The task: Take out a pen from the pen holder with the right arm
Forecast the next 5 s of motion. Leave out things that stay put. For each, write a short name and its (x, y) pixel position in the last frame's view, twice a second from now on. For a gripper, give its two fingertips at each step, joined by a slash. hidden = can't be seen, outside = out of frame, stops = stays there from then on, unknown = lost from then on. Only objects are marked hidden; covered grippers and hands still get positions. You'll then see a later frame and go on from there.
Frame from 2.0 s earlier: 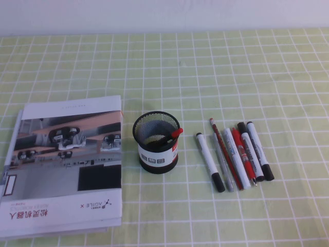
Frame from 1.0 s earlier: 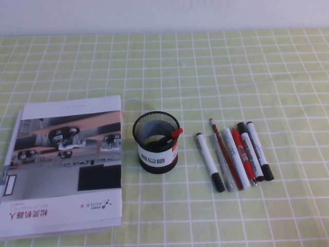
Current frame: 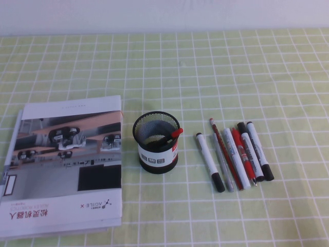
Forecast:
black marker with red cap: (164, 141) (164, 141) (164, 141) (164, 141) (164, 141) (164, 141) (164, 141) (165, 139) (166, 137) (170, 132) (190, 114)
black robot gripper: outside outside outside (248, 124)/(258, 121) (198, 134)/(225, 119) (174, 149)/(196, 134) (165, 132)/(187, 120) (168, 128)/(185, 119) (171, 124)/(182, 119) (177, 117)/(184, 113) (194, 95)/(202, 91)

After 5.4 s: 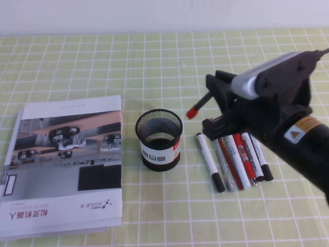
black marker with red cap: (205, 100) (226, 137) (219, 153) (206, 156) (202, 160) (199, 162) stops
black robot gripper: (208, 78)/(217, 74) (229, 109)/(237, 107) (218, 124)/(224, 123) (200, 127)/(208, 125) (193, 130)/(202, 127) (197, 127)/(208, 125) (242, 136)/(253, 134) (290, 158)/(299, 153) outside outside outside

